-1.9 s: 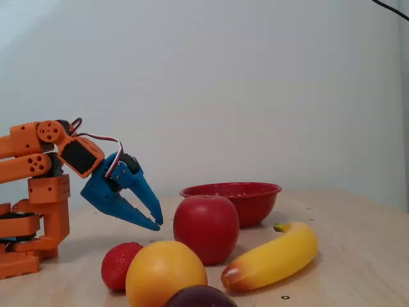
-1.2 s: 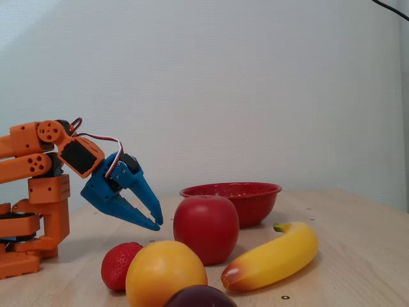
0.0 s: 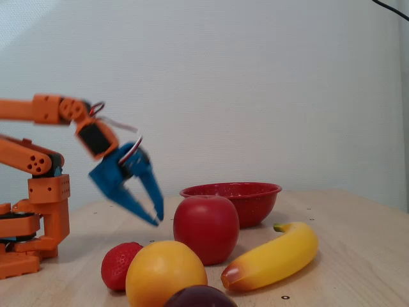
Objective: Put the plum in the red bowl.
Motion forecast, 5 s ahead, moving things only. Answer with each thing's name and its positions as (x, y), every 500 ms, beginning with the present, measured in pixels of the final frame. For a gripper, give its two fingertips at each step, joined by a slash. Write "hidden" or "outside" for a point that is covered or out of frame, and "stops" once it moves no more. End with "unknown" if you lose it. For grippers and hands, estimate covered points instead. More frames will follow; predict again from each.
dark purple plum: (200, 302) (200, 302) (200, 302) (200, 302) (200, 302) (200, 302) (200, 302) (197, 302) (184, 303) (180, 303) (168, 301)
blue robot gripper: (157, 224)/(161, 219) (165, 185)/(177, 181) (167, 179)/(174, 175) (151, 226)/(210, 212) (148, 286)/(265, 240) (120, 306)/(254, 274) (109, 306)/(249, 295) (112, 306)/(248, 306) (121, 306)/(233, 306) (120, 306)/(230, 306) (114, 306)/(217, 306)

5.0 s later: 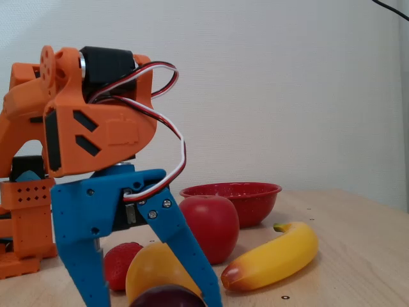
dark purple plum: (168, 301) (218, 169) (233, 83) (209, 80) (210, 145) (215, 185) (230, 192) (245, 198) (249, 201) (246, 202) (246, 204)
blue robot gripper: (114, 306)/(217, 306) (181, 182)/(256, 161) (213, 100)/(255, 67) (197, 94)/(223, 66) (195, 153)/(228, 137) (197, 185)/(229, 173) (198, 154)/(219, 145) (200, 124)/(209, 117) (170, 131)/(175, 126) (139, 171)/(142, 165) (141, 219)/(145, 213)

